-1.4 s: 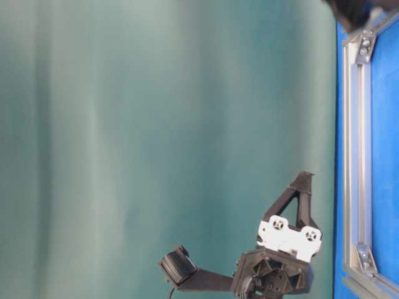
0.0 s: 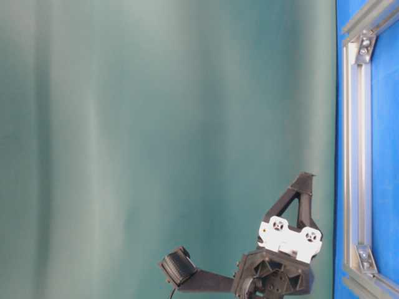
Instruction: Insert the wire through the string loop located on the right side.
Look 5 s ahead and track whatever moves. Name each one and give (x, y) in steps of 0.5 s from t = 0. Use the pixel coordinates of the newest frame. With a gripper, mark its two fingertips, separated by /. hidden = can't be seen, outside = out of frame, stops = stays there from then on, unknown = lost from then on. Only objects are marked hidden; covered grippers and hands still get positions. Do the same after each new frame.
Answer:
left gripper: (308, 174)/(308, 174) (308, 174)/(308, 174) (308, 174)/(308, 174) (308, 174)/(308, 174) (308, 174)/(308, 174) (308, 174)/(308, 174) (308, 173)/(308, 173) (318, 173)/(318, 173) (365, 180)/(365, 180) (389, 188)/(389, 188) outside

